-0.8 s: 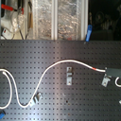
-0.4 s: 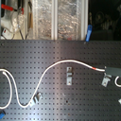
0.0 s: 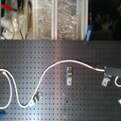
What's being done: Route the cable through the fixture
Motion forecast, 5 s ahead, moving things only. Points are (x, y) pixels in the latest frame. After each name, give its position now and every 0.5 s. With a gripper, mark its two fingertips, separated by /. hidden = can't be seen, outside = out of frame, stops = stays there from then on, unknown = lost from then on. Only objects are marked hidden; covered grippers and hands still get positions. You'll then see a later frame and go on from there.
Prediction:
white cable with red mark: (43, 76) (43, 76) (40, 74) (39, 72) (36, 70) (33, 68) (32, 67) (29, 66) (28, 65) stops
robot's right gripper: outside outside outside (117, 38)/(117, 36) (107, 37)/(107, 36) (100, 40)/(100, 39) (97, 36)/(97, 35) (93, 34)/(93, 33) (91, 35)/(91, 34) (85, 44)/(85, 43) (84, 44)/(85, 43)

